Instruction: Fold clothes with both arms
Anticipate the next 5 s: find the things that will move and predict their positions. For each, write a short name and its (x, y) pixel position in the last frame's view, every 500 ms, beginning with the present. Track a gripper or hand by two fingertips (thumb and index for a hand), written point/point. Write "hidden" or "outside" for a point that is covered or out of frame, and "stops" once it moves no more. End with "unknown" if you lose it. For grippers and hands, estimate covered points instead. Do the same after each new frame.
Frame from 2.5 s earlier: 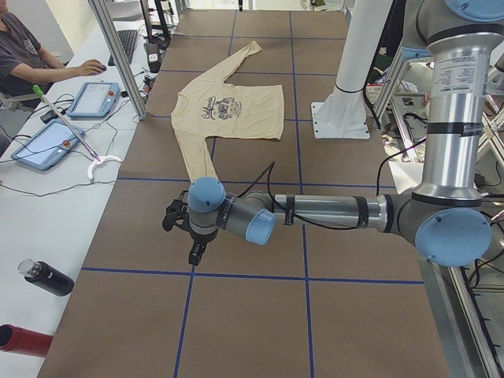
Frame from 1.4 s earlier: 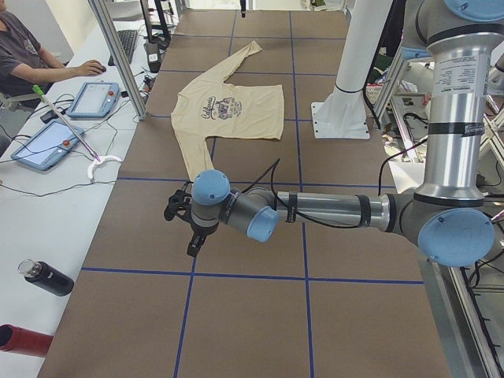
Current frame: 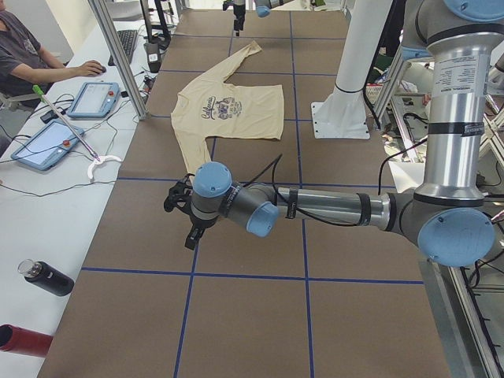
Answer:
robot's right gripper: (238, 37)/(242, 31) (244, 39)/(249, 34) (249, 43)/(253, 38) (251, 44)/(255, 39) (253, 44)/(255, 42) (254, 43)/(254, 43) (246, 41)/(246, 41) (231, 51)/(231, 51) (218, 71)/(218, 71) (203, 95)/(203, 95) (198, 113)/(198, 113)

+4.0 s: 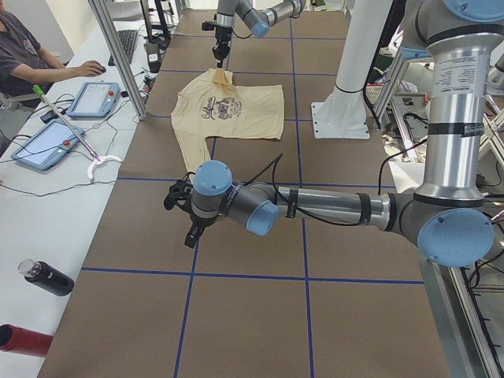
seated person's hand: (99, 66)/(106, 69) (99, 66)/(106, 69) (99, 66)/(106, 69) (99, 66)/(106, 69) (99, 66)/(106, 69) (99, 66)/(106, 69) (99, 66)/(106, 69) (87, 67)/(93, 69) (70, 68)/(77, 69) (58, 68)/(65, 68) outside
robot's left gripper: (193, 242)/(207, 218) (193, 242)/(206, 218) (193, 242)/(207, 218) (201, 227)/(213, 204) (215, 218)/(223, 196) (213, 215)/(219, 198) (212, 216)/(216, 206) (214, 220)/(217, 211) (216, 219)/(218, 212) (218, 210)/(218, 209) (216, 163)/(216, 163)
robot's right gripper: (219, 69)/(219, 69) (203, 93)/(203, 93) (198, 112)/(198, 112) (195, 118)/(195, 118) (185, 114)/(197, 111) (180, 96)/(194, 94) (188, 85)/(201, 84) (190, 83)/(203, 82) (190, 83)/(203, 82) (191, 81)/(204, 80) (198, 59)/(209, 58)

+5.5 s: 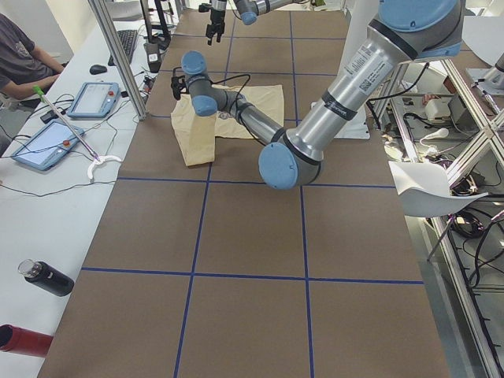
robot's left gripper: (204, 103)/(204, 103) (197, 72)/(197, 72) (196, 67)/(195, 67) (199, 65)/(199, 65) (205, 62)/(205, 62) (207, 62)/(204, 58) (213, 62)/(205, 47) (223, 79)/(218, 63) (230, 107)/(231, 89) (237, 117)/(240, 100) (237, 117)/(241, 100)
robot's right gripper: (210, 46)/(218, 43) (220, 44)/(226, 40) (224, 45)/(229, 40) (224, 46)/(229, 41) (223, 46)/(228, 41) (223, 46)/(228, 41) (224, 46)/(229, 42) (237, 58)/(245, 55) (260, 74)/(268, 71) (273, 82)/(280, 79) (276, 85)/(283, 82)

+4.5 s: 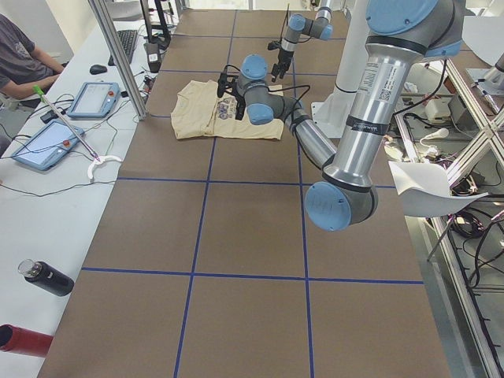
robot's left gripper: (237, 117)/(240, 100) (237, 117)/(241, 100) (237, 118)/(240, 101) (236, 119)/(239, 102) (236, 120)/(239, 103) (238, 122)/(238, 104) (258, 132)/(254, 117) (276, 141)/(271, 129) (277, 141)/(274, 132) (281, 140)/(278, 133) (283, 139)/(280, 134)
robot's right gripper: (273, 82)/(280, 79) (276, 85)/(283, 82) (278, 86)/(283, 83) (278, 86)/(282, 84) (280, 85)/(280, 85) (281, 84)/(281, 84) stops

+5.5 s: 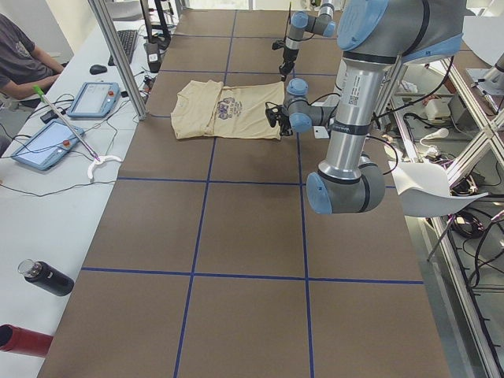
cream long-sleeve printed shirt: (227, 111) (227, 111) (227, 111) (227, 111) (227, 110) (227, 109) (230, 108) (238, 107) (246, 106) (247, 107) (242, 108)
standing person's hand: outside outside outside outside outside outside outside outside (478, 16)/(483, 20) (475, 26)/(480, 30) (474, 29)/(480, 34)
robot's left gripper: (281, 135)/(281, 135) (283, 138)/(281, 133) (282, 141)/(280, 135) (282, 141)/(280, 136) (279, 139)/(279, 137) (278, 130)/(278, 130) (286, 119)/(286, 119) (302, 112)/(302, 112) (307, 110)/(307, 110) (308, 104)/(308, 104) (273, 106)/(273, 106)
robot's right gripper: (283, 81)/(283, 81) (282, 81)/(282, 81) (282, 81)/(282, 81) (282, 80)/(282, 80) (282, 80)/(282, 80) (282, 80)/(282, 80) (284, 77)/(284, 77) (294, 71)/(294, 71) (305, 64)/(305, 64) (307, 59)/(307, 59) (277, 59)/(277, 59)

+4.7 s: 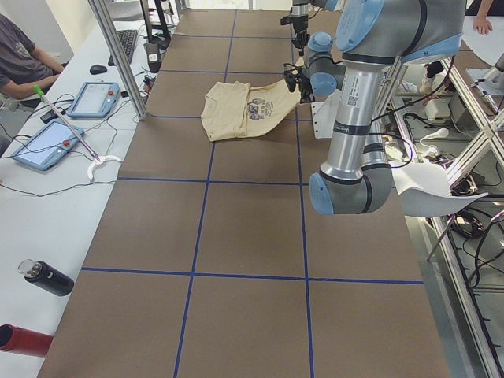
cream long-sleeve printed shirt: (248, 107) (240, 109) (233, 110) stops
standing person's hand: (474, 29)/(480, 34) (474, 29)/(480, 34) (474, 29)/(480, 34) (474, 29)/(480, 34) (474, 29)/(480, 34) (474, 29)/(480, 34) (474, 29)/(480, 34) (470, 30)/(474, 31) (465, 30)/(469, 28) outside outside
robot's left gripper: (301, 103)/(301, 103) (259, 109)/(259, 109) (226, 118)/(226, 118) (211, 130)/(211, 130) (207, 137)/(207, 137) (207, 140)/(206, 136) (206, 139)/(204, 127) (211, 135)/(210, 123) stops
robot's right gripper: (300, 57)/(300, 57) (265, 60)/(265, 60) (238, 64)/(238, 64) (226, 73)/(226, 73) (219, 81)/(219, 81) (216, 82)/(216, 82) (216, 81)/(218, 79) (239, 85)/(247, 81) (254, 85)/(262, 82) (256, 87)/(264, 86) (256, 89)/(264, 88)

